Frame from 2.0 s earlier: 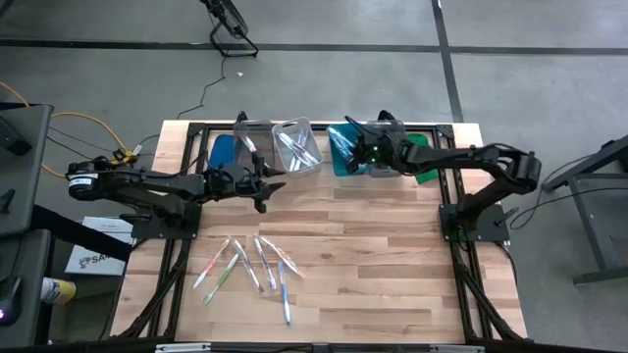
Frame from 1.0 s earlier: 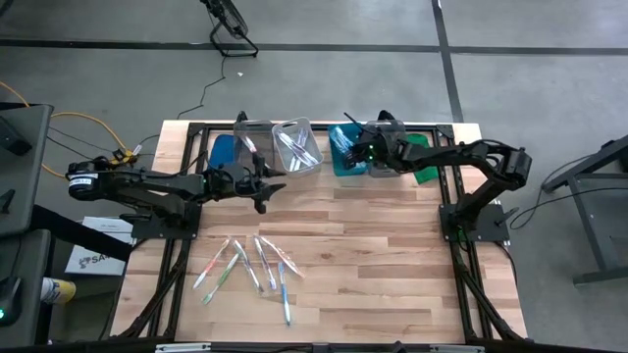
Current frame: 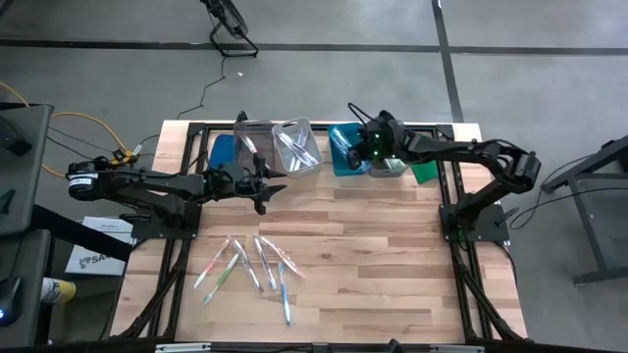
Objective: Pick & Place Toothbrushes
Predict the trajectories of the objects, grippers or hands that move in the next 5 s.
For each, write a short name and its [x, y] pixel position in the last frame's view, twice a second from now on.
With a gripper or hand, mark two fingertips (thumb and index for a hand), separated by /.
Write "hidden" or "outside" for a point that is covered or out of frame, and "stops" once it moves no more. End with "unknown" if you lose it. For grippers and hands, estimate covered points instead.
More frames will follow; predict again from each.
robot's right gripper: [348, 149]/[348, 149] [355, 155]/[355, 155] [354, 162]/[354, 162] [348, 159]/[348, 159] [356, 154]/[356, 154] [354, 154]/[354, 154] [350, 152]/[350, 152] [352, 153]/[352, 153] [354, 169]/[354, 169] [364, 186]/[364, 186] [368, 201]/[368, 201]

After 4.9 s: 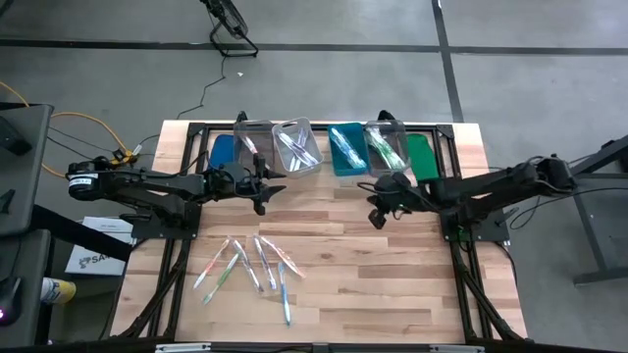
robot's left gripper: [287, 175]/[286, 185] [286, 176]/[286, 186] [276, 183]/[275, 193] [247, 202]/[248, 212] [226, 228]/[228, 238] [218, 239]/[221, 249] [219, 241]/[224, 250] [219, 243]/[224, 251] [221, 246]/[224, 252] [221, 243]/[221, 243] [233, 225]/[234, 226]
robot's right gripper: [367, 199]/[367, 199] [368, 208]/[368, 208] [364, 218]/[365, 211] stops

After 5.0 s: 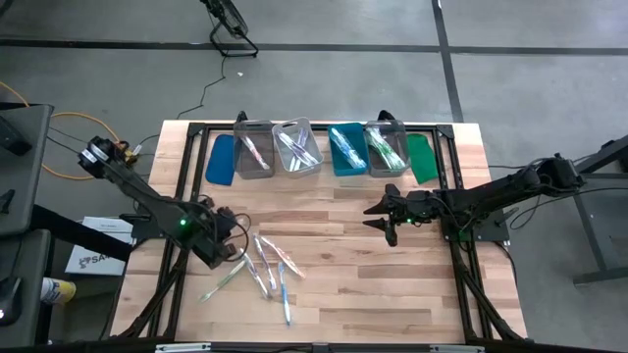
robot's left gripper: [233, 225]/[234, 226] [256, 190]/[256, 191] [263, 166]/[263, 166] [263, 153]/[262, 153] [263, 153]/[263, 153] [264, 153]/[262, 155] [265, 146]/[260, 151] [261, 161]/[257, 165] [263, 190]/[262, 190] [268, 224]/[268, 224] [280, 241]/[273, 245]

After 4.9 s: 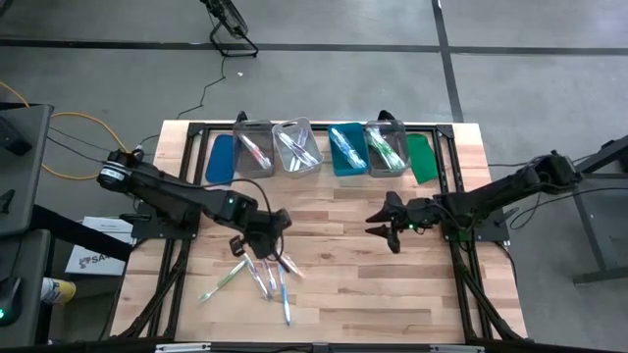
red wrapped toothbrush: [282, 256] [282, 256] [280, 256] [276, 239] [271, 215] [263, 181] [255, 157] [253, 148] [254, 150] stops
human hand on the left: outside outside outside outside outside outside [192, 351]/[185, 344] [194, 349]/[186, 341] [199, 346]/[191, 337] [202, 344]/[195, 334] [204, 342]/[197, 333]
robot's left gripper: [276, 240]/[272, 242] [281, 246]/[273, 252] [279, 247]/[272, 252] [273, 241]/[272, 242] [265, 204]/[264, 205] [255, 169]/[254, 170] [247, 137]/[247, 137] [246, 129]/[246, 130] [244, 132]/[243, 133] [248, 140]/[248, 141] [252, 139]/[248, 142]

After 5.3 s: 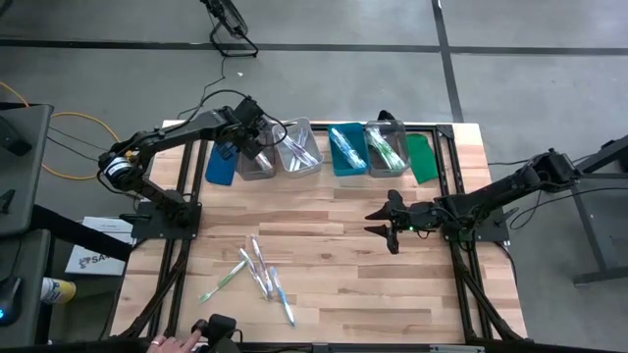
robot's left gripper: [252, 135]/[246, 140] [254, 135]/[247, 141] [254, 131]/[249, 138] [246, 146]/[246, 146] [253, 171]/[253, 171] [245, 215]/[245, 215] [235, 249]/[234, 254] [234, 262]/[236, 275] [231, 266]/[234, 279] [229, 270]/[232, 281] [229, 274]/[230, 276]

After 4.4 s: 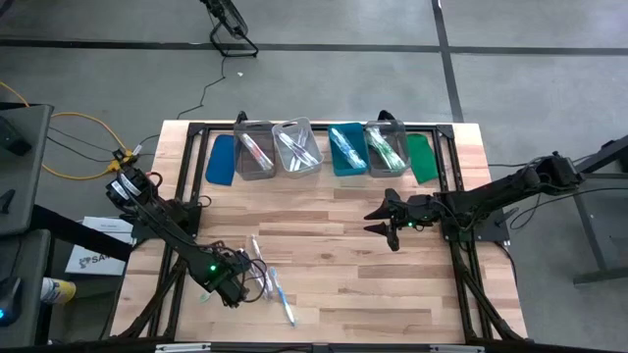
green wrapped toothbrush: [224, 280] hidden hidden hidden [299, 213] [320, 194] [336, 186] [335, 187] [336, 188] [359, 165] [378, 145]
robot's left gripper: [229, 269]/[233, 281] [230, 275]/[230, 276] [227, 264]/[227, 265] [261, 237]/[262, 238] [297, 211]/[297, 212] [325, 187]/[325, 188] [341, 188]/[340, 189] [341, 189]/[341, 190] [342, 188]/[340, 193] [331, 185]/[329, 192] [311, 185]/[310, 192]
robot's right gripper: [363, 228]/[364, 219] [363, 228]/[364, 219] [363, 227]/[364, 219] [363, 226]/[364, 217] [363, 226]/[364, 217] [361, 215]/[362, 206] [356, 205]/[359, 195] [335, 191]/[340, 181] [334, 189]/[334, 188] [351, 175]/[351, 175] [382, 154]/[382, 153]

